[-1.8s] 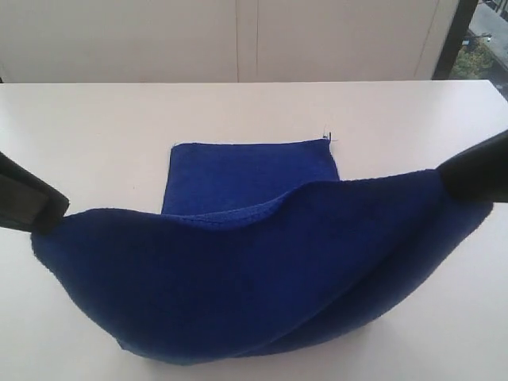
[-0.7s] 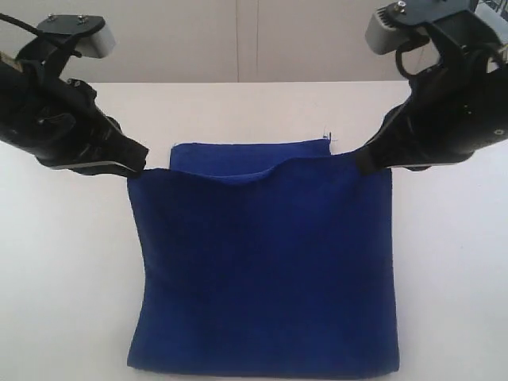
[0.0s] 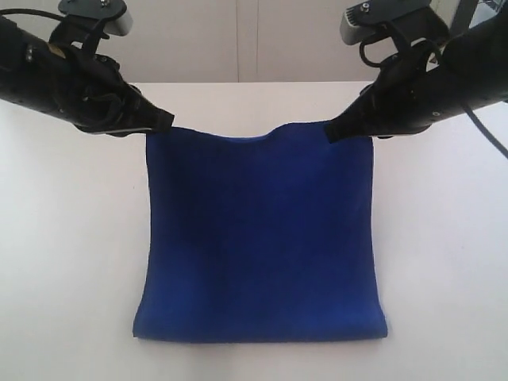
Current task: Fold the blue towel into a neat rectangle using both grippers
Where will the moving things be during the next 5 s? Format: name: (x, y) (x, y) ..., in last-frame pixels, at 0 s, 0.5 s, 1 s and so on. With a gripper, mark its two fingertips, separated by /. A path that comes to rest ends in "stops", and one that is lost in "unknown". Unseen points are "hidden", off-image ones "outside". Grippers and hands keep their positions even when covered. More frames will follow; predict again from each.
blue towel: (260, 237) (258, 229) (256, 221) (255, 218) (255, 215) (253, 215) (252, 218) stops
robot's left gripper: (154, 117)/(156, 118) (169, 103)/(172, 103) (171, 103)/(174, 104) (170, 100)/(173, 101) (175, 103)/(178, 104) (181, 114)/(183, 114) (183, 126)/(185, 126) (183, 130)/(186, 130) (165, 129)/(186, 130) (180, 139)/(182, 138) (194, 167)/(197, 167)
robot's right gripper: (353, 124)/(354, 124) (342, 114)/(343, 113) (330, 100)/(331, 99) (316, 98)/(317, 98) (322, 94)/(322, 94) (318, 111)/(319, 110) (315, 124)/(315, 124) (311, 121)/(316, 120) (310, 120)/(324, 117) (313, 117)/(313, 117) (311, 149)/(311, 149)

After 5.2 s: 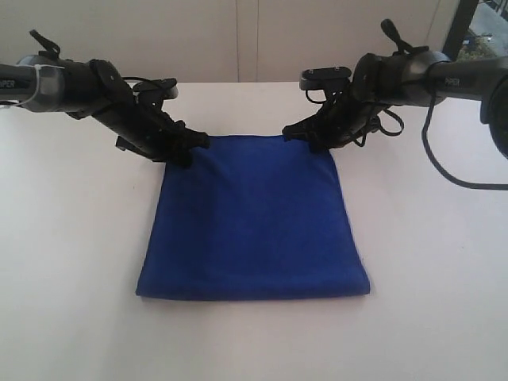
robot's left gripper: (196, 168)/(198, 168) (197, 168)/(199, 168) (199, 161)/(202, 161) (179, 159)/(182, 160) (165, 204)/(167, 205) (169, 253)/(171, 254) (171, 266)/(174, 267) (169, 273)/(171, 274) (171, 264)/(174, 265) (163, 247)/(164, 249) (160, 256)/(158, 274)
robot's right gripper: (311, 149)/(311, 149) (321, 147)/(321, 147) (322, 117)/(322, 117) (329, 120)/(329, 120) (328, 173)/(328, 173) (340, 250)/(340, 250) (347, 276)/(347, 276) (347, 276)/(347, 276) (346, 254)/(346, 254) (353, 228)/(353, 228) (360, 279)/(362, 255)

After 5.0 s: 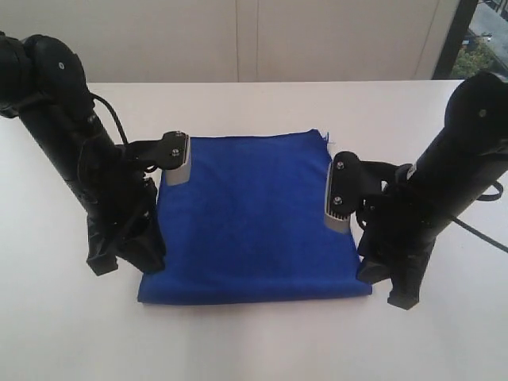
blue towel: (252, 222) (252, 222) (252, 222) (252, 222) (252, 222) (251, 220) (249, 215) (247, 210) (246, 203) (247, 185) (245, 182)
robot's left gripper: (160, 256)/(158, 274) (165, 279)/(159, 307) (166, 292)/(161, 318) (167, 294)/(161, 320) (166, 288)/(161, 314) (166, 291)/(163, 305) (158, 284)/(157, 289) (140, 265)/(140, 268) (168, 168)/(170, 172) (176, 142)/(178, 146) (171, 147)/(172, 151)
robot's right gripper: (360, 279)/(362, 255) (360, 300)/(357, 273) (355, 300)/(353, 272) (352, 307)/(350, 281) (351, 315)/(349, 289) (348, 297)/(348, 294) (350, 281)/(350, 279) (347, 254)/(347, 253) (332, 156)/(332, 155) (329, 133)/(329, 131) (318, 133)/(319, 131)

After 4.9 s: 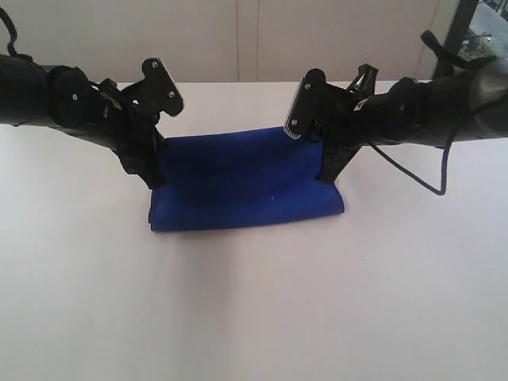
robot's left gripper: (170, 143)/(171, 147) (168, 138)/(177, 155) (164, 134)/(186, 160) (165, 191)/(167, 192) (100, 199)/(103, 200) (94, 213)/(97, 213) (98, 209)/(101, 209) (115, 180)/(118, 180) (181, 155)/(183, 155) (211, 168)/(213, 168) (209, 184)/(211, 184)
robot's right gripper: (320, 131)/(320, 129) (314, 145)/(322, 125) (318, 107)/(342, 88) (307, 142)/(307, 142) (338, 161)/(338, 161) (329, 179)/(329, 179) (325, 208)/(325, 208) (328, 211)/(328, 211) (326, 187)/(326, 187) (311, 196)/(311, 196) (311, 205)/(311, 205)

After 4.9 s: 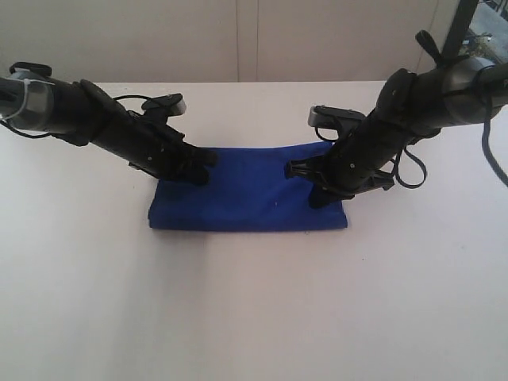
robot's left gripper: (209, 185)/(211, 184) (206, 185)/(208, 185) (206, 186)/(208, 186) (206, 186)/(208, 186) (206, 186)/(208, 186) (207, 186)/(209, 186) (208, 190)/(210, 190) (209, 195)/(211, 195) (212, 171)/(214, 170) (138, 136)/(140, 136) (108, 124)/(110, 124)
robot's right gripper: (311, 205)/(311, 205) (312, 210)/(312, 210) (319, 216)/(319, 216) (322, 179)/(322, 179) (305, 183)/(305, 183) (311, 179)/(311, 179) (314, 197)/(314, 197) (317, 195)/(318, 195) (324, 161)/(324, 161) (396, 165)/(396, 165) (428, 160)/(428, 160)

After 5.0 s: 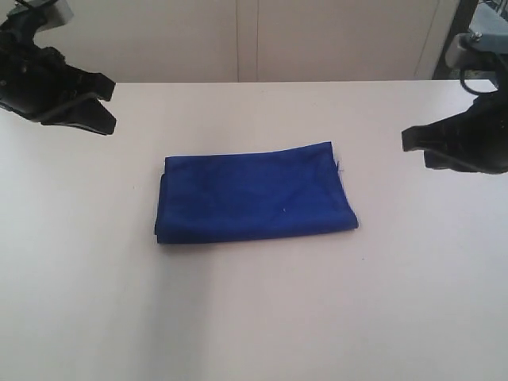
robot's left gripper: (108, 124)/(110, 124) (42, 57)/(45, 57) outside stops
robot's right gripper: (428, 160)/(428, 160) outside outside outside outside outside outside outside outside outside outside

